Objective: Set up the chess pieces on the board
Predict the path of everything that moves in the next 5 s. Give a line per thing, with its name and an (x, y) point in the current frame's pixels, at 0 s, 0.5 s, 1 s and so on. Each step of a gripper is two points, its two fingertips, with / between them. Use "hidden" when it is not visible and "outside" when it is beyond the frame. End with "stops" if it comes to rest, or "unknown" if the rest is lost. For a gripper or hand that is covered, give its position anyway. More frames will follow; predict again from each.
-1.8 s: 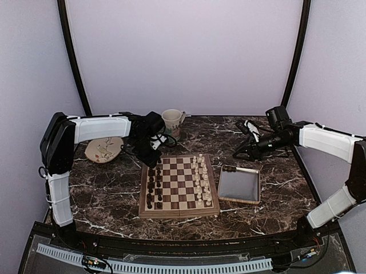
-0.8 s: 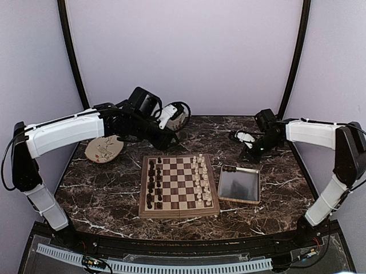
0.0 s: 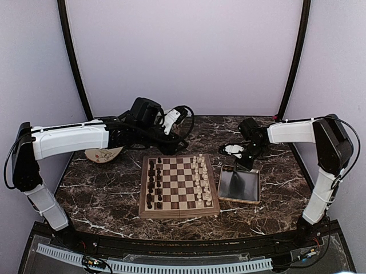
robot's right gripper: (235, 170)/(236, 166) (232, 170)/(233, 166) (232, 171)/(233, 167) (233, 168)/(234, 163) (232, 171)/(234, 167) (232, 173)/(233, 169) (233, 173)/(235, 168) (234, 173)/(235, 168) (234, 177)/(235, 172) (235, 177)/(236, 171) (233, 182)/(233, 177)

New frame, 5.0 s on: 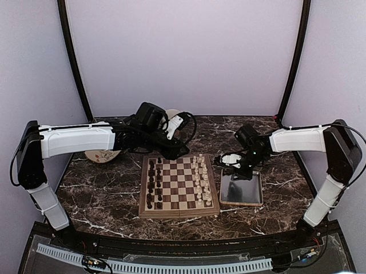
black chess rook: (226, 172) (226, 172) (226, 172) (226, 172) (227, 173) (228, 171) (234, 164) (231, 163) (228, 164) (227, 166) (226, 167)
robot's left gripper: (181, 146)/(188, 152) (180, 148)/(188, 154) (181, 148)/(188, 154) (181, 149)/(188, 155) (181, 149)/(188, 155) (181, 149)/(188, 155) (191, 146)/(198, 150) (206, 160)/(212, 160) (215, 159)/(220, 158) (218, 162)/(220, 161) (219, 164)/(221, 163)
robot's right gripper: (232, 179)/(233, 174) (230, 175)/(232, 169) (229, 177)/(231, 171) (229, 177)/(231, 171) (233, 177)/(234, 172) (236, 175)/(237, 173) (236, 165)/(236, 164) (230, 164)/(230, 162) (228, 166)/(229, 164) stops

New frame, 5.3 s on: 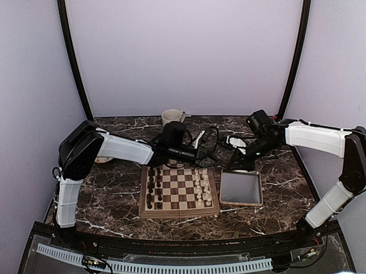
black chess rook: (225, 167) (188, 146) (153, 150) (153, 159) stops
robot's left gripper: (219, 164)/(220, 164) (186, 143)/(189, 145) (151, 147)/(154, 149) (152, 157)/(154, 158) (150, 157)/(153, 159) (150, 158)/(154, 160) (150, 157)/(155, 160) (146, 143)/(152, 147) (134, 134)/(142, 136) stops
robot's right gripper: (228, 169)/(228, 167) (231, 171)/(231, 170) (231, 172)/(232, 170) (231, 172)/(232, 170) (232, 173)/(232, 171) (232, 173)/(232, 171) (232, 173)/(233, 171) (219, 155)/(220, 153) (200, 175)/(199, 173) (194, 176)/(192, 174) (192, 182)/(190, 181)

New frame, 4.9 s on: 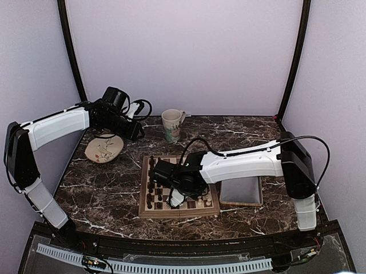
black chess pawn: hidden hidden hidden (188, 188) (188, 188) (188, 188) (188, 188) (187, 188) (183, 185) (179, 181) hidden
robot's left gripper: (137, 133)/(144, 136) (137, 134)/(144, 136) (138, 135)/(145, 137) (145, 137)/(151, 140) (171, 158)/(176, 165) (187, 177)/(191, 185) (187, 179)/(190, 186) (184, 183)/(187, 190) (182, 185)/(183, 187) (172, 169)/(173, 171) (162, 159)/(164, 160)
robot's right gripper: (191, 182)/(189, 180) (190, 186)/(187, 183) (190, 188)/(185, 183) (200, 167)/(197, 160) (242, 153)/(245, 143) (242, 158)/(246, 149) (240, 162)/(244, 153) (240, 164)/(243, 156) stops

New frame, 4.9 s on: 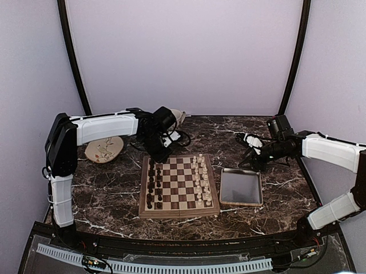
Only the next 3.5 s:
robot's left gripper: (163, 160)/(165, 161) (161, 158)/(163, 160) (160, 161)/(162, 163) (159, 164)/(161, 167) (158, 163)/(162, 167) (158, 148)/(163, 152) (131, 125)/(147, 136) (103, 113)/(127, 118)
robot's right gripper: (239, 166)/(243, 158) (239, 167)/(242, 159) (239, 167)/(242, 159) (239, 168)/(242, 160) (239, 168)/(242, 159) (243, 147)/(247, 139) (262, 121)/(280, 112) (281, 112)/(301, 112)

